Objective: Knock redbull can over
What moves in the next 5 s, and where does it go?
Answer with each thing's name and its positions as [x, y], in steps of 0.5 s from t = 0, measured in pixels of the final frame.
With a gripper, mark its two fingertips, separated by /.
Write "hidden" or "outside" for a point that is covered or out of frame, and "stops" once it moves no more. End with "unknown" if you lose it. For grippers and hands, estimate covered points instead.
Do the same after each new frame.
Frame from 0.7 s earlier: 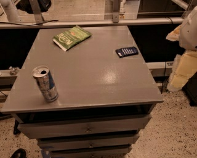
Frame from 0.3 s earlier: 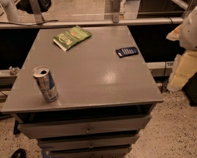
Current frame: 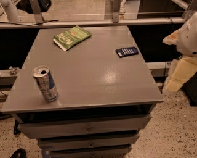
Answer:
silver and blue Red Bull can: [46, 84] [46, 84] [46, 84] [46, 84] [46, 84] [46, 84] [46, 84] [46, 84] [45, 83] [48, 80] [55, 76]
robot gripper with yellow fingers: [166, 93]/[163, 41] [141, 101]/[144, 53] [116, 104]/[125, 59] [91, 104]/[106, 62] [66, 104]/[87, 65] [63, 103]/[83, 64] [51, 100]/[70, 60] [40, 102]/[57, 62] [32, 98]/[47, 66] [31, 90]/[44, 69] [40, 82]/[51, 65]

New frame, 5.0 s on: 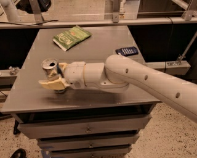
silver and blue Red Bull can: [55, 76] [60, 60] [64, 44] [75, 48] [87, 58] [86, 62] [86, 67] [83, 66] [82, 69] [80, 73] [80, 74]
robot gripper with yellow fingers: [40, 82]/[51, 65] [47, 68]/[56, 52] [54, 54]/[60, 38] [68, 60]/[72, 44] [83, 70]/[85, 54] [82, 75]/[84, 59] [82, 80]/[84, 63] [79, 79]/[82, 62] [78, 82]/[80, 65] [76, 90]/[80, 64] [77, 96]/[82, 59]

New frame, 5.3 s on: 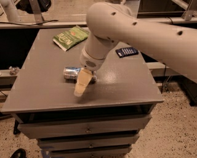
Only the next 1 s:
robot gripper with yellow fingers: [78, 95]/[83, 58] [86, 88]/[98, 51] [100, 81]/[119, 43]

